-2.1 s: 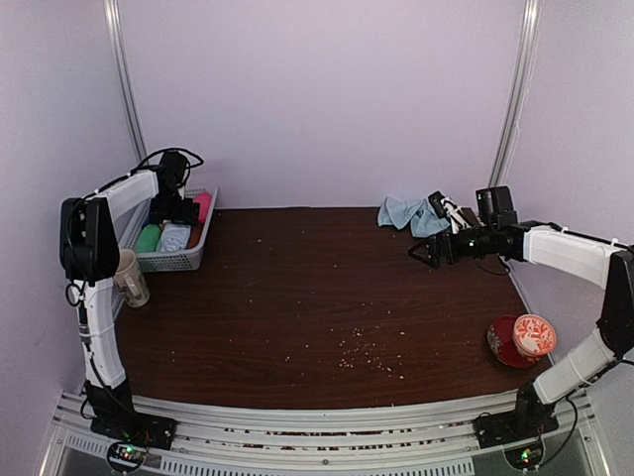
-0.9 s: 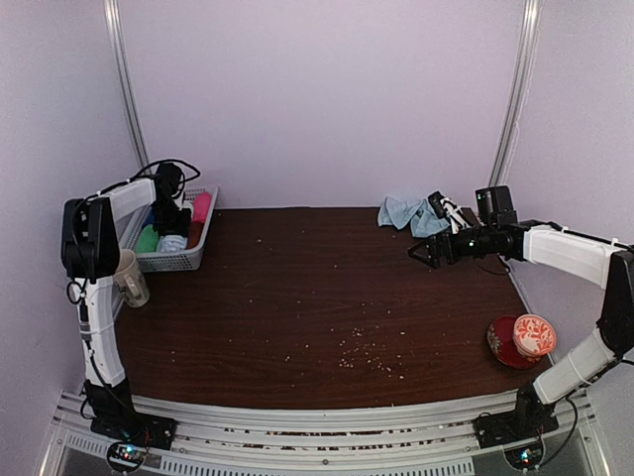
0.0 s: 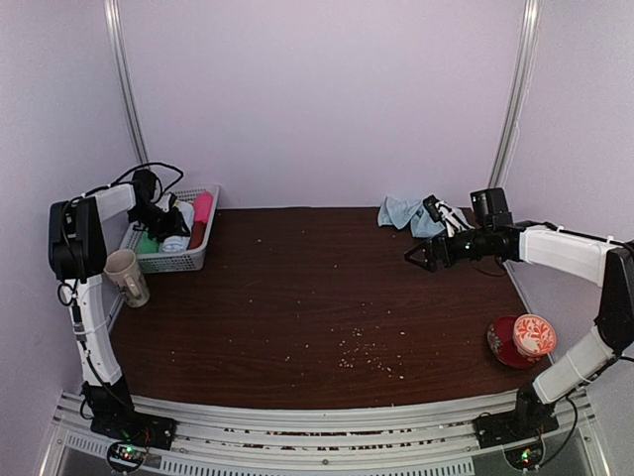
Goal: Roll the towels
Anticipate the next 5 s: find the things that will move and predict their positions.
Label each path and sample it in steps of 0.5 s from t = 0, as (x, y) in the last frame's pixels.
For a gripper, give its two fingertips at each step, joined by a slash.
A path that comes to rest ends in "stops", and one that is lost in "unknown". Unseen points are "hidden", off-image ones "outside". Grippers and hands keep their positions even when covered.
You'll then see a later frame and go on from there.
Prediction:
robot's left gripper: (181, 240)/(191, 235) (183, 242)/(193, 237) (180, 247)/(196, 238) (165, 251)/(192, 240) (160, 227)/(187, 217) (158, 210)/(176, 205) (162, 224)/(184, 218) (143, 190)/(174, 183) (191, 164)/(224, 169) (258, 212)/(290, 227) (252, 228)/(284, 242)
robot's right gripper: (405, 257)/(424, 245) (400, 258)/(419, 244) (399, 260)/(418, 245) (400, 260)/(419, 246) (399, 260)/(418, 246) (400, 260)/(419, 246) (399, 262)/(419, 247) (415, 239)/(441, 220) (437, 206)/(468, 195) (447, 230)/(472, 220) (451, 230)/(461, 226)

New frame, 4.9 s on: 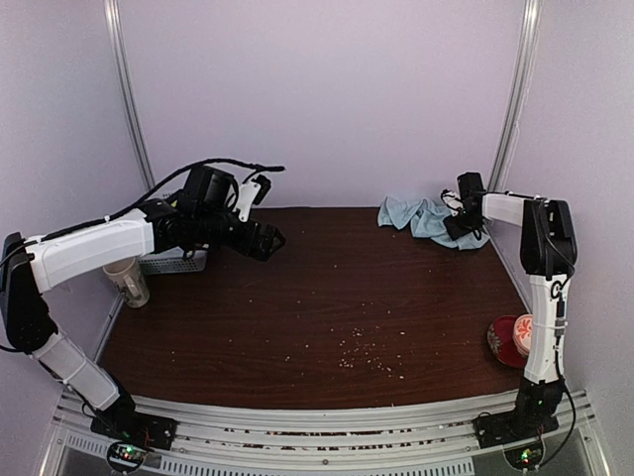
light blue towel: (432, 221) (432, 221) (432, 220) (418, 230) (442, 299) (424, 273) (441, 279) (457, 266) (450, 271) (445, 267) (435, 268)
robot's left gripper: (252, 228)/(284, 242) (255, 234)/(286, 248) (256, 234)/(287, 247) (268, 238)/(298, 253) (291, 245)/(319, 266) (338, 249)/(362, 276) (390, 282)/(415, 315) (435, 294)/(460, 327) (421, 308)/(445, 338) (433, 297)/(458, 324) (438, 312)/(438, 312)
robot's right gripper: (450, 232)/(463, 225) (452, 231)/(459, 228) (449, 229)/(449, 229) (454, 151)/(455, 151) (443, 198)/(444, 197) (450, 200)/(450, 199) (465, 202)/(466, 202) (485, 197)/(486, 197) (469, 205)/(469, 205) (461, 201)/(461, 201) (460, 201)/(460, 200)

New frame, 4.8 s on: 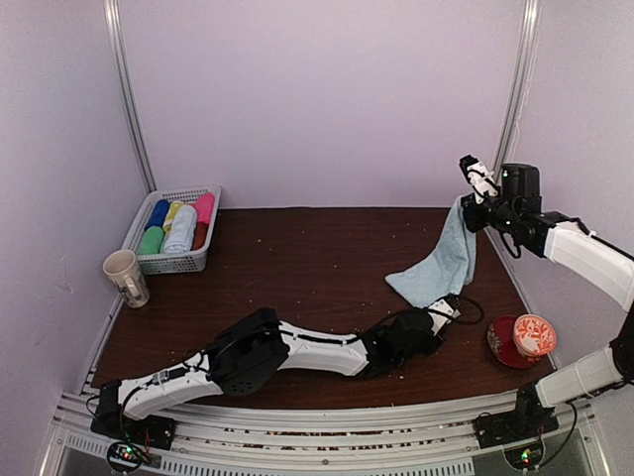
light blue towel: (444, 266) (417, 273) (387, 295) (369, 309) (367, 306) (367, 305) (367, 305) (366, 305) (361, 305) (342, 303) (342, 303)
robot's left gripper: (437, 311)/(444, 318) (388, 303)/(388, 303) (325, 296)/(325, 296) (280, 319)/(281, 319) (236, 288)/(263, 299) (273, 261)/(306, 286) (303, 281)/(328, 314) (292, 277)/(306, 303) (273, 281)/(273, 281) (223, 256)/(250, 275) (216, 253)/(248, 274)
robot's right gripper: (460, 200)/(461, 200) (461, 204)/(461, 204) (448, 234)/(448, 233) (412, 272)/(412, 271) (407, 257)/(414, 248) (403, 263)/(423, 236) (411, 295)/(427, 265) (409, 300)/(425, 272) stops

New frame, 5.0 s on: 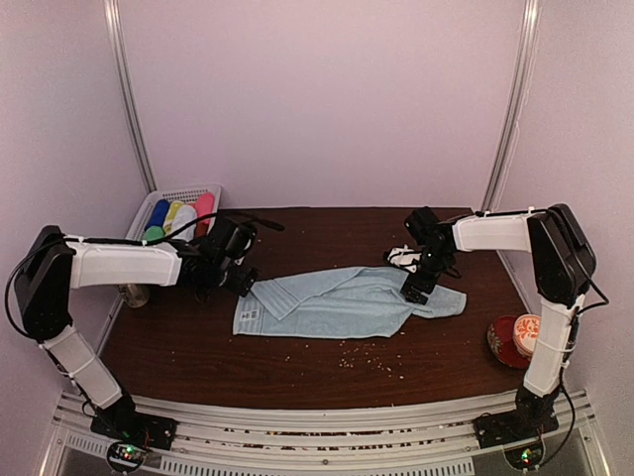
robot's left gripper: (215, 255)/(248, 276) (256, 276)/(278, 307) (274, 298)/(285, 317) (273, 306)/(282, 322) (272, 308)/(277, 316) (275, 309)/(275, 309) (279, 291)/(279, 291) (302, 305)/(302, 305) (316, 311)/(316, 311) (317, 312)/(317, 312) (298, 290)/(312, 307)
robot's right gripper: (408, 301)/(422, 271) (408, 301)/(421, 272) (407, 301)/(421, 272) (407, 301)/(421, 272) (407, 302)/(421, 272) (406, 302)/(420, 273) (402, 312)/(409, 278) (362, 313)/(358, 268) (329, 316)/(328, 276) (322, 301)/(322, 300) (318, 298)/(318, 297)

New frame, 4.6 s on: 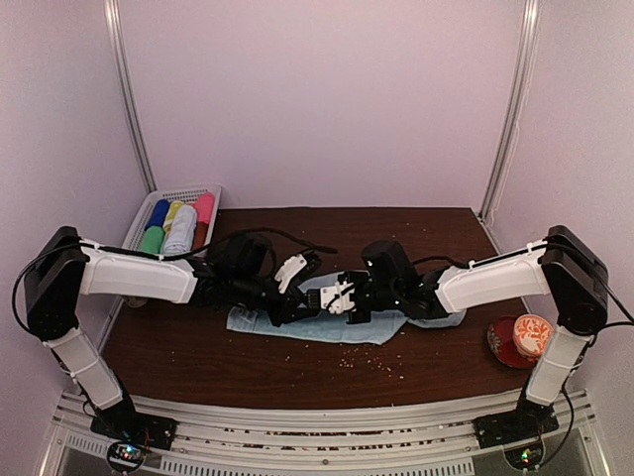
robot's left gripper: (315, 309)/(317, 312) (294, 287)/(310, 307) (279, 275)/(301, 307) (295, 289)/(311, 326) (311, 287)/(321, 310) (308, 287)/(315, 300) (310, 291)/(313, 296) (313, 291)/(314, 291) (299, 281)/(300, 281) (264, 259)/(264, 260) (250, 262)/(251, 262)
robot's right gripper: (322, 301)/(322, 300) (317, 301)/(317, 300) (315, 316)/(315, 315) (316, 292)/(316, 291) (314, 293)/(314, 292) (314, 293)/(314, 292) (315, 294)/(315, 294) (315, 294)/(315, 293) (349, 280)/(356, 250) (425, 270)/(442, 252) (453, 291)/(470, 289)

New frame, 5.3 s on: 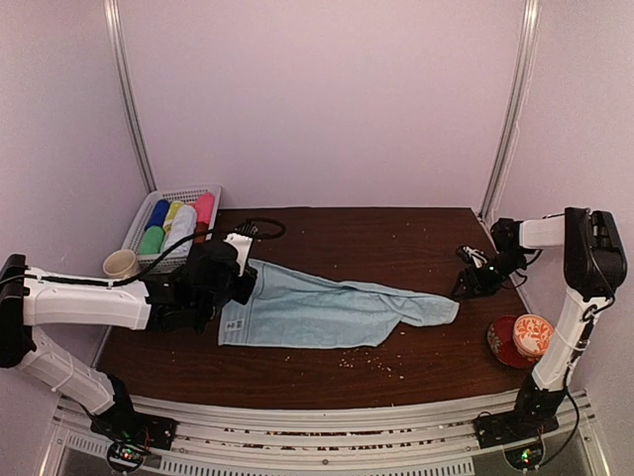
light blue towel: (327, 307) (323, 309) (321, 310) (321, 311) (322, 313) (320, 314) (317, 314) (315, 315) (316, 307) (329, 279) (350, 276)
robot's left gripper: (244, 260)/(244, 260) (239, 259)/(239, 259) (237, 261)/(237, 262) (237, 264)/(237, 265) (239, 268)/(239, 268) (235, 267)/(235, 267) (225, 265)/(226, 265) (222, 265)/(223, 265) (231, 264)/(231, 264) (234, 218)/(234, 218) (213, 210)/(213, 210)
robot's right gripper: (450, 296)/(464, 296) (446, 297)/(457, 299) (440, 298)/(449, 301) (436, 296)/(444, 300) (427, 292)/(438, 294) (428, 296)/(435, 295) (433, 308)/(437, 309) (439, 322)/(440, 323) (445, 307)/(445, 307) (466, 226)/(466, 226) (506, 195)/(506, 195)

